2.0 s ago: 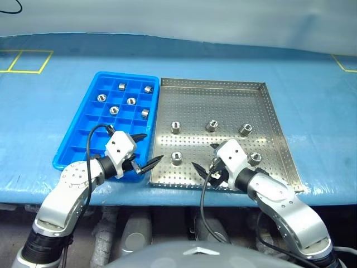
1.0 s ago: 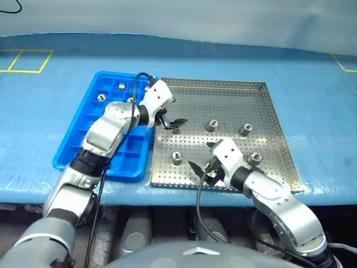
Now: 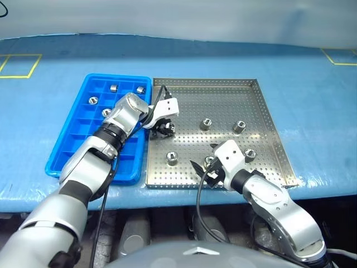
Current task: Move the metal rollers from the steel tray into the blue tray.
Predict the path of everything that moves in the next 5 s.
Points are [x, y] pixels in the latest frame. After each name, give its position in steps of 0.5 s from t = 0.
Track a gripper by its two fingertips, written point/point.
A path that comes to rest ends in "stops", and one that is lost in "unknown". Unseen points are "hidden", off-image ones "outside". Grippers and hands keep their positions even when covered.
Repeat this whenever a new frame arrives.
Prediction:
metal roller: [170, 128] [135, 114] [104, 114] [99, 111] hidden [92, 122] [86, 125] [80, 128] hidden [101, 118] [109, 115]
metal roller: [172, 158] [173, 158] [179, 157] hidden hidden [178, 158] [173, 159] [170, 160] [158, 132] [106, 137] [75, 144]
metal roller: [206, 124] [208, 125] [217, 127] [219, 128] [216, 127] [214, 126] [208, 125] [204, 123] [205, 124] [218, 128] [228, 131]
metal roller: [239, 127] [242, 128] [251, 132] [254, 134] [250, 132] [248, 131] [242, 128] [237, 126] [238, 127] [252, 133] [263, 140]
metal roller: [249, 155] [251, 157] [259, 162] [261, 164] [258, 161] [256, 160] [251, 157] [246, 154] [247, 155] [260, 163] [269, 170]
left gripper: [169, 122]/[170, 134] [133, 107]/[141, 119] [100, 109]/[113, 117] [95, 109]/[107, 113] [88, 115]/[110, 119] [157, 119]/[169, 139] [176, 138]/[179, 158] [170, 154]/[170, 167] [161, 126]/[166, 138] [102, 132]/[116, 139] [70, 141]/[85, 144]
right gripper: [190, 160]/[210, 145] [176, 157]/[195, 139] [152, 155]/[168, 133] [147, 159]/[163, 136] [149, 158]/[165, 135] [173, 164]/[189, 144] [187, 175]/[204, 156] [189, 175]/[207, 159] [172, 164]/[190, 144] [141, 164]/[155, 139] [126, 173]/[137, 144]

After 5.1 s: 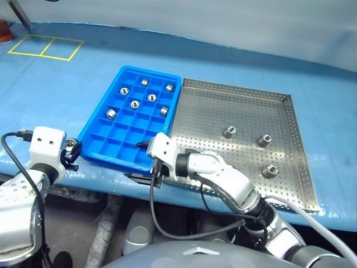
metal roller: [111, 114] [107, 115] [103, 117] [100, 118] [90, 123] [82, 127] [76, 130] [73, 132] hidden hidden hidden
metal roller: [71, 145] [83, 136] [83, 144] [85, 153] [76, 160] [68, 165] [64, 169] [61, 172] hidden hidden hidden
metal roller: [230, 132] [227, 131] [223, 130] [221, 129] [212, 126] [206, 125] [203, 126] [189, 125] [156, 125] [123, 124] [106, 131]
metal roller: hidden hidden hidden hidden [211, 164] [209, 163] [206, 161] [204, 161] hidden hidden hidden
metal roller: [264, 141] [262, 139] [258, 137] [255, 135] [246, 131] [239, 128] [234, 125] [234, 125] [242, 129] [249, 132] [251, 133]
metal roller: [270, 171] [268, 170] [265, 167] [262, 166] [255, 160] [249, 156] [245, 153] [245, 153] [251, 157] [257, 161] [258, 162]
left gripper: [65, 142]/[81, 145] [77, 133]/[94, 135] [77, 136]/[96, 138] [95, 119]/[120, 125] [164, 107]/[178, 122] [199, 107]/[206, 124] [200, 117]/[204, 130] [187, 121]/[191, 131] [152, 121]/[160, 129] [117, 122]/[129, 127] [100, 130]/[113, 134]
right gripper: [124, 175]/[135, 145] [129, 174]/[140, 145] [131, 171]/[144, 143] [140, 167]/[154, 141] [169, 167]/[185, 145] [184, 162]/[204, 145] [191, 158]/[212, 143] [188, 156]/[210, 142] [176, 155]/[196, 139] [164, 154]/[183, 136] [161, 154]/[179, 136]

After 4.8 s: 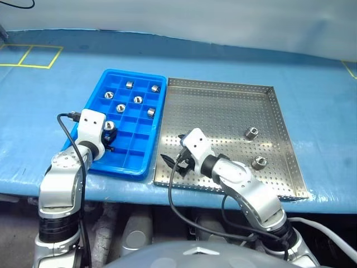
metal roller: hidden [96, 120] [98, 119] hidden hidden [80, 130] [82, 129] [82, 128] [94, 122] [106, 117] [106, 117]
metal roller: [109, 126] [103, 135] [104, 132] hidden hidden [94, 147] [96, 146] [96, 146] hidden [118, 136] [118, 136]
metal roller: hidden hidden hidden hidden hidden [207, 162] [208, 162] [201, 132] [161, 108] [130, 121] [136, 123]
metal roller: [252, 133] [250, 133] [252, 133] [250, 132] [243, 129] [236, 126] [237, 126] [237, 126] [249, 132] [260, 138] [260, 138]
metal roller: [259, 162] [258, 162] [259, 163] [259, 162] hidden hidden [247, 155] hidden [258, 162] [267, 169] [267, 169]
left gripper: [103, 125]/[117, 130] [97, 134]/[110, 138] [102, 129]/[116, 133] [124, 116]/[145, 126] [154, 129]/[168, 148] [185, 142]/[191, 169] [183, 146]/[190, 172] [175, 139]/[184, 166] [131, 130]/[148, 154] [122, 135]/[144, 154] [126, 133]/[149, 153]
right gripper: [161, 154]/[178, 136] [162, 155]/[179, 137] [164, 153]/[182, 136] [177, 150]/[196, 134] [190, 155]/[211, 141] [203, 160]/[225, 149] [203, 164]/[216, 157] [196, 137]/[207, 129] [156, 113]/[166, 105] [127, 125]/[136, 117] [127, 129]/[143, 117]

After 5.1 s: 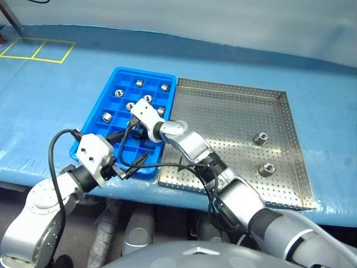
metal roller: [106, 117] [103, 119] [86, 126] [87, 126] [88, 126] [88, 126] [88, 126] [89, 125] [95, 122] [104, 118] [104, 118]
metal roller: [118, 136] [115, 137] [102, 144] [102, 144] [102, 144] [102, 144] [102, 144] [103, 143] [108, 140] [117, 137] [117, 137]
metal roller: [137, 123] [135, 124] [121, 129] [122, 129] [122, 128] [122, 128] [122, 128] [124, 128] [129, 126] [137, 124] [137, 124]
metal roller: [260, 138] [257, 137] [244, 128] [244, 128] [244, 128] [238, 126] [232, 123] [201, 118] [148, 119] [143, 136] [146, 141]
metal roller: [267, 169] [264, 167] [252, 157] [251, 158] [251, 158] hidden hidden hidden [258, 163] [265, 167] [265, 167]
left gripper: [127, 132]/[150, 152] [142, 129]/[161, 151] [166, 128]/[180, 151] [171, 130]/[186, 152] [170, 130]/[184, 152] [169, 131]/[184, 152] [166, 130]/[182, 151] [155, 135]/[171, 156] [132, 143]/[151, 163] [130, 145]/[151, 164] [139, 138]/[159, 159]
right gripper: [127, 130]/[145, 117] [178, 114]/[194, 104] [236, 121]/[258, 120] [234, 125]/[255, 124] [237, 125]/[252, 124] [229, 122]/[247, 122] [225, 123]/[240, 121] [196, 121]/[208, 115] [144, 123]/[153, 115] [142, 140]/[152, 130] [160, 140]/[175, 127]

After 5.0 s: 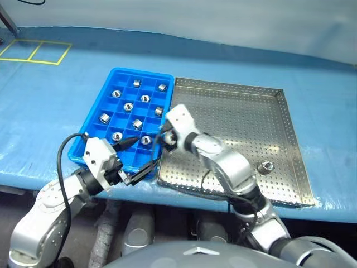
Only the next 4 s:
metal roller: [104, 118] [84, 128] [78, 131] [80, 130] [86, 127] [105, 118] [106, 117] [106, 117] [89, 125]
metal roller: hidden hidden [66, 170] [69, 169] [74, 164] [90, 153] [91, 152] [91, 152] [76, 163]
metal roller: [117, 137] [99, 146] [94, 149] [95, 147] [101, 144] [117, 136] [118, 136] [118, 136] [104, 143]
metal roller: [137, 124] [118, 130] [113, 132] [115, 131] [118, 130] hidden [138, 123] [138, 123] [124, 128]
metal roller: [265, 167] hidden [245, 152] [237, 147] [189, 126] [133, 140] [128, 153] [128, 159] hidden
left gripper: [139, 138]/[159, 159] [168, 132]/[181, 156] [173, 133]/[185, 159] [169, 136]/[182, 160] [150, 143]/[167, 164] [119, 158]/[142, 174] [113, 163]/[137, 179] [123, 152]/[146, 171] [162, 131]/[179, 154]
right gripper: [160, 140]/[175, 127] [226, 143]/[254, 142] [235, 150]/[259, 150] [230, 145]/[244, 144] [184, 128]/[195, 119] [129, 144]/[139, 136] [123, 157]/[134, 148] [132, 145]/[151, 131] [195, 150]/[215, 135]

